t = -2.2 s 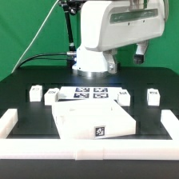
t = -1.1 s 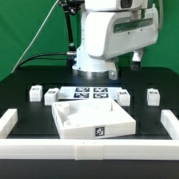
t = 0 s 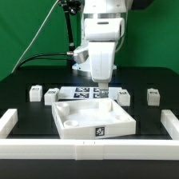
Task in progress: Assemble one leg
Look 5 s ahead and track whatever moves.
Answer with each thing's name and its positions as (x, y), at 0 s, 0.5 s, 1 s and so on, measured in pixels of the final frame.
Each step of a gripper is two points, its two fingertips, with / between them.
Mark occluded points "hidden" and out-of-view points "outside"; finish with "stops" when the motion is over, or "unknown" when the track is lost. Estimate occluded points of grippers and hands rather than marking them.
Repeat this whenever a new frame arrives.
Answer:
white square tabletop: (92, 118) (92, 118) (92, 118) (92, 118) (92, 118) (91, 119) (95, 121) (110, 123) (127, 126) (134, 127) (134, 128)
gripper: (104, 95)/(105, 87) (103, 98)/(100, 88) (99, 100)/(94, 90) (91, 110)/(86, 99) (91, 111)/(87, 101) (89, 107)/(88, 106) (89, 107)/(88, 106) (112, 110)/(111, 109) (130, 112)/(130, 111) (132, 114)/(131, 112) (132, 117)/(130, 109)

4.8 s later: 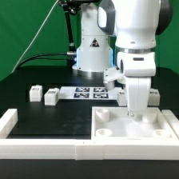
gripper: (132, 115)/(131, 111) (132, 119)/(129, 107) (134, 109)/(133, 98) (136, 95)/(138, 87) (132, 94)/(144, 88) (139, 92)/(162, 89) (144, 91)/(168, 90) (142, 89)/(165, 89) (140, 90)/(162, 91) (143, 94)/(165, 95) (142, 95)/(163, 96)

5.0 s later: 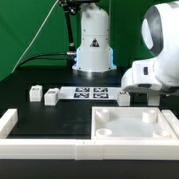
white table leg with tags: (153, 97) (154, 97) (154, 93) (155, 82) (158, 80) (159, 78) (161, 76) (153, 79) (153, 85) (159, 92) (164, 98)
gripper: (142, 95)/(163, 96) (147, 95)/(157, 96) (147, 91)/(156, 91) (148, 77)/(159, 77) (152, 81)/(163, 81) (150, 79)/(161, 78) (153, 77)/(165, 76) (144, 82)/(157, 81) (143, 88)/(156, 86) (147, 94)/(160, 92) (163, 107)/(177, 105)

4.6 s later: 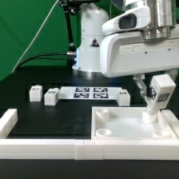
white table leg with tags: (160, 94) (165, 99) (169, 104) (171, 107) (169, 111) (169, 116) stops
gripper: (150, 97)/(164, 95) (163, 107)/(177, 105) (161, 108)/(175, 106) (161, 110)/(175, 108) (159, 113)/(172, 111) (158, 118)/(172, 116) (158, 118)/(173, 116) (150, 119)/outside (149, 111)/outside (152, 111)/outside (153, 112)/outside

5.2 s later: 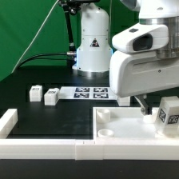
white table leg with tags: (169, 117) (168, 117) (167, 117) (167, 116) (166, 116) (165, 116) (164, 116) (164, 116) (164, 116) (168, 116) (168, 116)
gripper: (150, 114)/outside (156, 113)/(175, 109) (159, 113)/(173, 110) (158, 110)/(173, 112) (164, 108)/(174, 113) (166, 108)/(175, 114) (155, 108)/outside (151, 111)/outside (153, 112)/outside (160, 112)/(176, 111) (161, 111)/(176, 113)

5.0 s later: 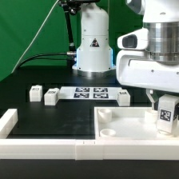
gripper: (161, 111)/(176, 113) (165, 109)/(173, 115) (162, 106)/outside (154, 110)/outside (153, 113)/outside (159, 113)/outside (162, 112)/(177, 111) (164, 109)/(177, 113) (167, 109)/(175, 115) (164, 106)/outside (157, 108)/outside

